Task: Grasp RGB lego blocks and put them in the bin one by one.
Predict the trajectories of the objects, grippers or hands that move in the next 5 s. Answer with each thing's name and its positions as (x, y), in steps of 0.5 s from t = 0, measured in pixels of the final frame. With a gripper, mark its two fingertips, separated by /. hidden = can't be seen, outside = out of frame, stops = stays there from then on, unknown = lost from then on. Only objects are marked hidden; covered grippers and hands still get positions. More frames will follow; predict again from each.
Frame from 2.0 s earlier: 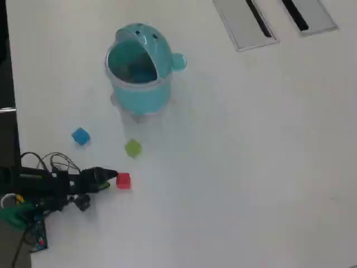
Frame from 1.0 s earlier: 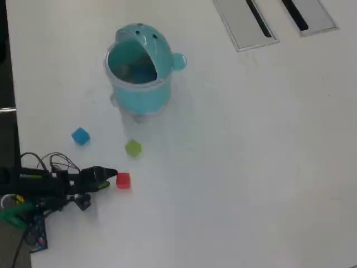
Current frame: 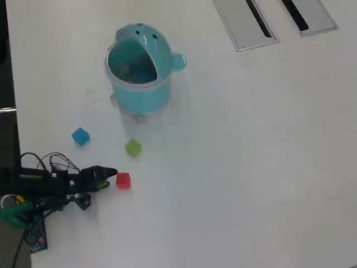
red block: (123, 181) (123, 181) (124, 181) (124, 181) (124, 181) (124, 181) (124, 181) (124, 181) (124, 181) (122, 170) (118, 151)
gripper: (117, 174)/(110, 182) (120, 170)/(116, 179) (117, 158)/(120, 170) (111, 145)/(117, 158) (117, 154)/(120, 168) (115, 163)/(118, 176) (114, 167)/(117, 179) (121, 165)/(123, 178) (127, 173)/(129, 185) (129, 174)/(130, 182) (120, 144)/(124, 153)

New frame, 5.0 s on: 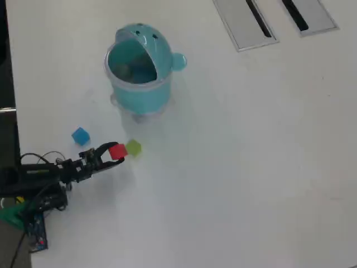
red block: (118, 151) (115, 132) (102, 104) (116, 81) (125, 68) (130, 72) (135, 78) (137, 80) stops
gripper: (120, 144)/(124, 153) (118, 124)/(122, 132) (102, 98)/(109, 104) (116, 79)/(123, 85) (124, 60)/(132, 65) (125, 58)/(133, 62) (121, 56)/(131, 60) (116, 66)/(128, 70) (119, 84)/(129, 90) (115, 99)/(124, 106) (123, 131)/(130, 140)

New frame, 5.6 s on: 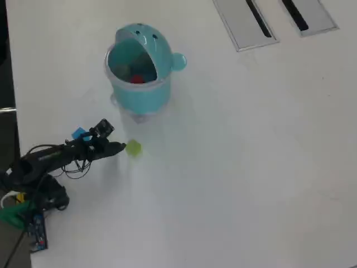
green block: (133, 148) (134, 148) (134, 149) (133, 151) (133, 151) (134, 150) (134, 150) (125, 130) (110, 96) (107, 70) (116, 69)
gripper: (115, 132)/(124, 141) (126, 137)/(133, 146) (132, 135)/(140, 144) (135, 136)/(142, 145) (134, 138)/(141, 147) (132, 142)/(139, 151) (138, 146)/(143, 154) (134, 126)/(138, 133) (110, 83)/(117, 90) (102, 64)/(111, 69) (117, 53)/(125, 58)

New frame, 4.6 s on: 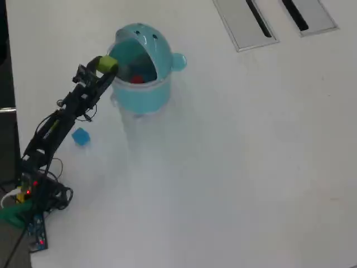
green block: (107, 65) (118, 71) (128, 79) (130, 82) stops
blue block: (81, 136) (81, 136) (81, 136) (81, 136) (81, 136) (81, 136) (81, 136) (81, 136) (81, 136) (81, 138) (79, 129)
gripper: (105, 56)/(114, 61) (118, 52)/(126, 57) (117, 52)/(127, 56) (112, 61)/(122, 65) (93, 83)/(103, 87) (78, 104)/(88, 107) (71, 115)/(85, 117) (65, 125)/(78, 124) (69, 128)/(81, 126) (73, 134)/(84, 129) (77, 138)/(86, 135)

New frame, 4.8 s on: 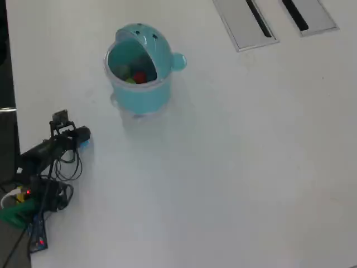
blue block: (81, 138) (77, 114) (73, 90) (87, 62) hidden hidden hidden hidden hidden hidden hidden
gripper: (75, 134)/(86, 130) (77, 138)/(85, 135) (67, 102)/(76, 104) (82, 46)/(92, 49) (123, 47)/(132, 51) (122, 50)/(132, 55) (109, 57)/(120, 62) (89, 67)/(100, 73) (78, 83)/(89, 89) (85, 95)/(96, 101) (100, 118)/(110, 128)

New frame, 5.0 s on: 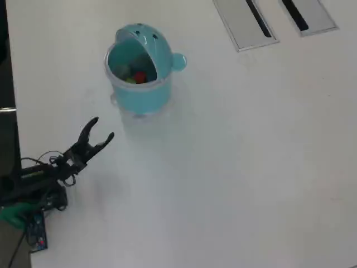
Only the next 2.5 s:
gripper: (100, 118)/(110, 128) (105, 136)/(112, 146) (106, 143)/(113, 152) (117, 158)/(119, 166) (120, 169)/(115, 178) (118, 174)/(111, 182)

